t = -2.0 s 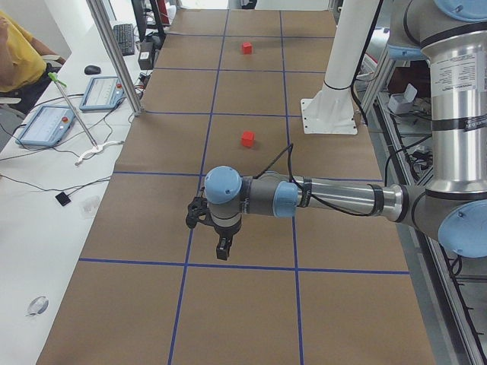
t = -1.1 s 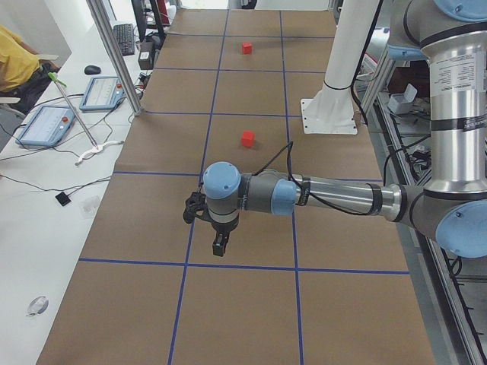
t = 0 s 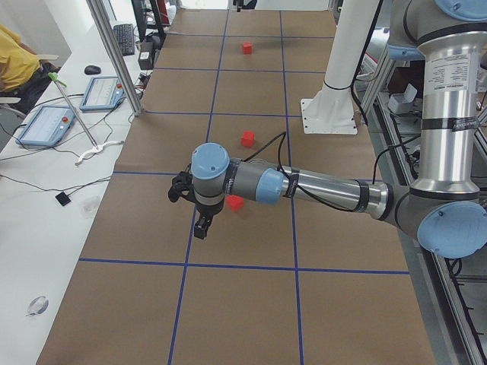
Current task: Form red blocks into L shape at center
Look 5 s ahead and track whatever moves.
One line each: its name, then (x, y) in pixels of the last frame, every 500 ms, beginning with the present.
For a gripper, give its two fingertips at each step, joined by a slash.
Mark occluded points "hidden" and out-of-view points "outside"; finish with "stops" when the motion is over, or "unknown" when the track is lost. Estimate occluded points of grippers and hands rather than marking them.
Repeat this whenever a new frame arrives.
red cube: (247, 48) (247, 48) (247, 48) (247, 48) (247, 48) (242, 49) (238, 52) (239, 71) (240, 91) (249, 108) (252, 111)
robot's right gripper: (239, 12)/(235, 6) (242, 34)/(239, 27) (246, 43)/(243, 36) (248, 46)/(245, 39) (249, 49)/(246, 42) (248, 49)/(245, 45) (237, 51)/(235, 47) (232, 67)/(231, 63) (240, 96)/(241, 91) (249, 109)/(250, 103) (251, 110)/(252, 104)

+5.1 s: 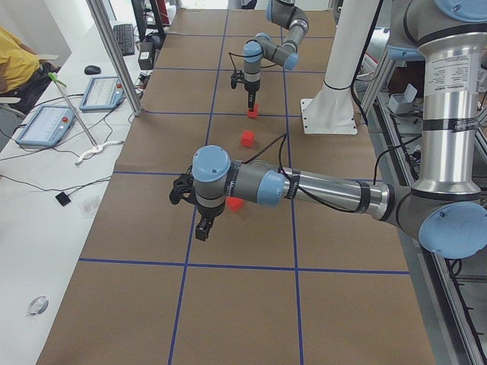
robot's left gripper: (205, 236)/(216, 212) (205, 236)/(216, 212) (204, 235)/(216, 210) (192, 221)/(207, 199) (182, 199)/(199, 180) (202, 173)/(215, 155) (230, 158)/(239, 142) (247, 149)/(253, 135) (253, 140)/(259, 127) (249, 142)/(256, 129) (242, 142)/(248, 130)
robot's right gripper: (251, 110)/(252, 104) (251, 111)/(252, 103) (249, 110)/(251, 99) (227, 83)/(229, 74) (210, 42)/(210, 34) (217, 14)/(214, 8) (234, 8)/(232, 2) stops

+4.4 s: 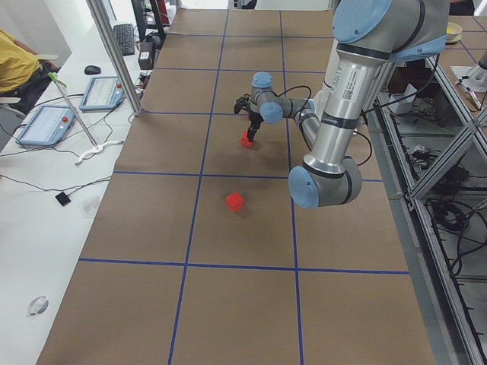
red cube: (247, 138) (247, 138) (247, 138) (246, 135) (241, 124) (238, 116) (238, 112) stops
robot's left gripper: (250, 142)/(257, 129) (242, 141)/(249, 129) (243, 144)/(249, 132) (246, 142)/(250, 135) (243, 133)/(246, 126) (232, 114)/(234, 107) (230, 107)/(232, 100) (237, 108)/(239, 102) stops

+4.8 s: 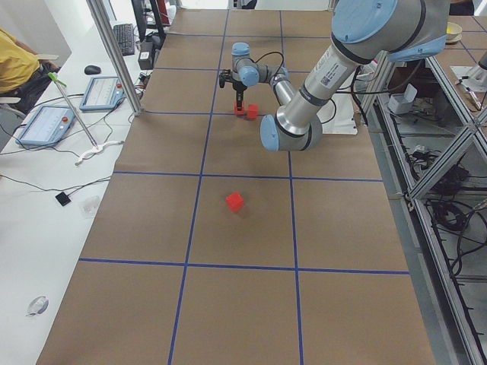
robot's left gripper: (239, 111)/(240, 104) (241, 112)/(242, 106) (242, 113)/(243, 107) (243, 113)/(244, 107) (244, 113)/(245, 107) (244, 114)/(245, 107) (244, 114)/(245, 107) (244, 114)/(245, 107) (244, 114)/(245, 107) (243, 113)/(245, 102) (243, 108)/(247, 97)

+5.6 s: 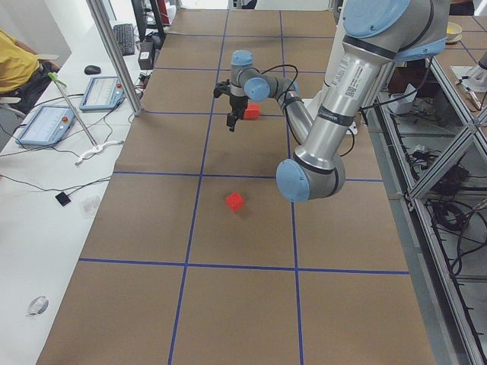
red cube: (234, 202) (234, 202) (234, 202) (234, 202) (234, 202) (234, 202) (235, 202) (236, 202) (235, 201) (233, 195) (221, 175)
robot's left gripper: (226, 148)/(237, 137) (218, 185)/(232, 173) (218, 202)/(234, 190) (221, 205)/(237, 193) (225, 204)/(239, 191) (227, 205)/(242, 192) (229, 207)/(243, 193) (231, 208)/(243, 197) (233, 208)/(241, 200) (230, 199)/(239, 192) (215, 173)/(225, 167)

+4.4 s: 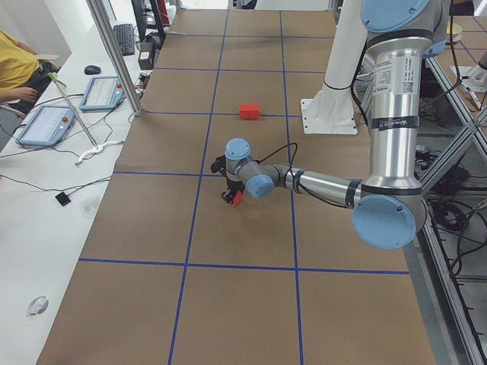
red cube: (234, 198) (223, 178) (211, 158) (206, 142) (214, 134) (222, 125) (229, 121) (236, 118) (242, 115) (245, 115) (246, 115)
robot's left gripper: (231, 202)/(240, 194) (219, 177)/(228, 171) (203, 154)/(214, 151) (198, 145)/(209, 143) (204, 135)/(216, 133) (215, 129)/(227, 127) (225, 119)/(236, 119) (232, 115)/(242, 116) (238, 118)/(248, 118) (241, 118)/(251, 118) (243, 118)/(253, 118)

